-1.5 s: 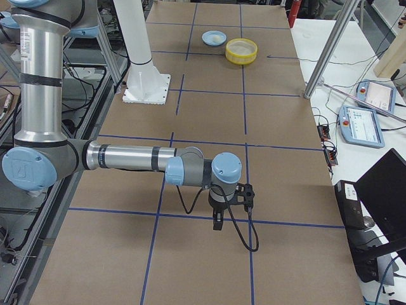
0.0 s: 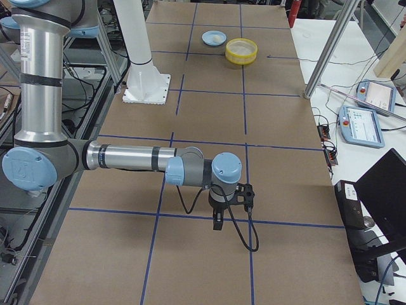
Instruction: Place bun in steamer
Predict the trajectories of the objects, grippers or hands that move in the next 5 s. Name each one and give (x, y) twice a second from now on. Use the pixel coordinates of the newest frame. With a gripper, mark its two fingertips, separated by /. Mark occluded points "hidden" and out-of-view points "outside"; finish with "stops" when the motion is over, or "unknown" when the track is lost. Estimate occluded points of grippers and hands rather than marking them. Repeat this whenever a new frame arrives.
white bun: (216, 39) (216, 39) (216, 39) (216, 39) (216, 39) (216, 39) (216, 38) (216, 37) (221, 25) (228, 24) (236, 33)
robot's left gripper: (225, 5)/(223, 11) (219, 24)/(218, 30) (218, 33)/(217, 39) (216, 36)/(215, 42) (216, 37)/(214, 43) (215, 39)/(214, 44) (215, 41)/(215, 43) (215, 40)/(215, 42) (218, 29)/(217, 30) (231, 15)/(231, 17) (239, 28)/(238, 30)

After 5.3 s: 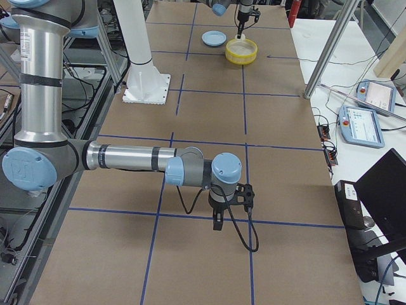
white bun: (240, 37) (241, 44) (241, 48) stops
robot's left gripper: (238, 39)/(238, 40) (239, 45)/(239, 47) (239, 50)/(238, 51) (240, 44)/(238, 51) (242, 28)/(240, 34) (245, 2)/(242, 9) outside outside stops

